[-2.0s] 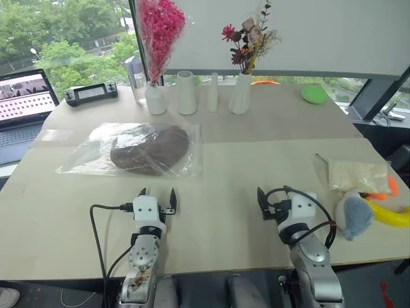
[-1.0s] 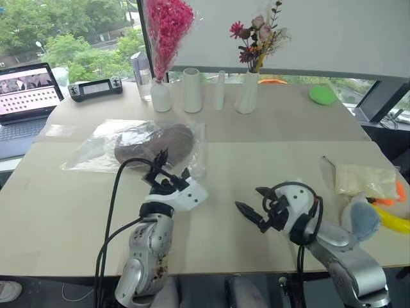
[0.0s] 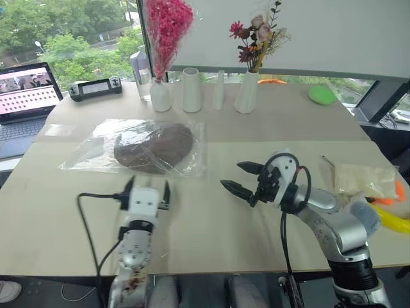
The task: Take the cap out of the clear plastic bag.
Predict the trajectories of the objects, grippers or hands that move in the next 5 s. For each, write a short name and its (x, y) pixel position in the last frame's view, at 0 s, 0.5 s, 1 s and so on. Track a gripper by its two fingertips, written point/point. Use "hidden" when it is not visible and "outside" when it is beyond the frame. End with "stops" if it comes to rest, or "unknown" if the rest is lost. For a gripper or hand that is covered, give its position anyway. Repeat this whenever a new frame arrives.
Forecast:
brown cap: (151, 148) (151, 148) (151, 148) (151, 148) (154, 145) (160, 141) (164, 139) (202, 157) (188, 156) (180, 152) (178, 151)
clear plastic bag: (138, 149) (138, 149) (138, 149) (138, 149) (142, 145) (148, 139) (152, 137) (188, 157) (175, 153) (168, 148) (168, 145)
left gripper: (135, 175)/(167, 180) (14, 130)/(51, 128) (43, 137)/(73, 137) (122, 154)/(127, 186) (143, 158)/(143, 182) (157, 144)/(158, 162) (161, 155)/(163, 158) (186, 176)/(186, 179) (167, 170)/(167, 174) (141, 137)/(145, 158) (130, 118)/(142, 144)
right gripper: (220, 181)/(237, 164) (220, 182)/(236, 166) (222, 180)/(239, 165) (222, 182)/(238, 166) (224, 183)/(242, 166) (227, 183)/(246, 167) (227, 182)/(246, 166) (231, 188)/(248, 169) (237, 187)/(255, 171) (240, 188)/(259, 172) (236, 189)/(254, 173)

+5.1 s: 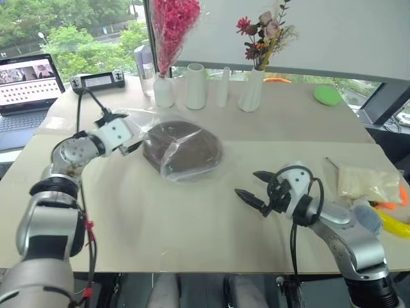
clear plastic bag: (168, 145) (165, 148) (165, 148) (164, 148) (164, 151) stops
left gripper: (128, 115)/(143, 141) (205, 142)/(211, 174) (207, 146)/(209, 176) (201, 150)/(201, 170) (199, 150)/(204, 165) (207, 142)/(216, 163) (212, 145)/(220, 167) (199, 158)/(206, 185) (197, 161)/(203, 182) (196, 164)/(200, 179) (202, 164)/(204, 176)
right gripper: (234, 189)/(252, 173) (231, 197)/(249, 180) (237, 197)/(255, 182) (238, 195)/(257, 180) (238, 194)/(257, 179) (239, 194)/(258, 179) (238, 194)/(258, 179) (237, 196)/(257, 182) (238, 197)/(257, 183) (238, 199)/(258, 184) (239, 200)/(258, 185)

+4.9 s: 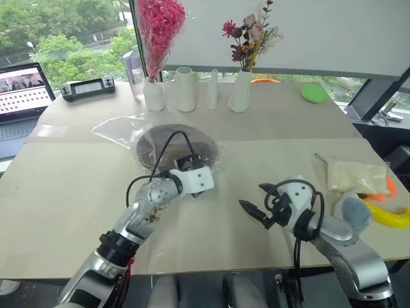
brown cap: (177, 151) (177, 151) (177, 151) (173, 150) (165, 148) (163, 148) (168, 150) (173, 152) (178, 153) stops
clear plastic bag: (164, 152) (165, 153) (165, 153) (162, 152) (157, 149) (156, 147) (160, 147) (163, 147) (167, 148) stops
left gripper: (198, 163)/(201, 174) (217, 167)/(218, 182) (214, 164)/(219, 175) (201, 155)/(207, 163) (184, 147)/(188, 151) (178, 138)/(182, 142) (186, 131)/(189, 134) (193, 128)/(195, 131) (206, 131)/(208, 134) stops
right gripper: (239, 200)/(258, 185) (239, 203)/(259, 187) (240, 204)/(260, 189) (239, 204)/(260, 189) (235, 203)/(255, 187) (230, 199)/(250, 185) (224, 192)/(244, 179) (212, 178)/(232, 172) (189, 177)/(205, 176) (193, 168)/(205, 167) (197, 160)/(204, 159)

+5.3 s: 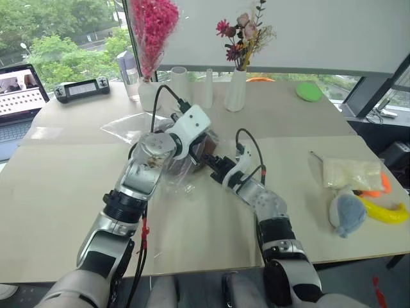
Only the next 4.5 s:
brown cap: (179, 154) (208, 174) (275, 151) (278, 114) (257, 129) (243, 135) stops
clear plastic bag: (168, 150) (173, 158) (176, 162) (166, 161) (167, 160) (162, 157) (164, 154) (165, 153) (166, 154) (168, 154)
left gripper: (204, 133)/(206, 136) (212, 135)/(215, 139) (215, 135)/(218, 138) (195, 150)/(198, 153) (192, 155)/(195, 158) (185, 152)/(192, 162) (183, 141)/(199, 149) (190, 164)/(205, 181) (123, 142)/(138, 140) (127, 178)/(151, 183)
right gripper: (200, 155)/(203, 153) (231, 185)/(234, 182) (304, 169)/(308, 166) (307, 126)/(312, 123) (277, 142)/(282, 141) (301, 143)/(304, 141) (303, 138)/(305, 137) (292, 136)/(295, 135) (253, 171)/(258, 170) (274, 188)/(301, 189)

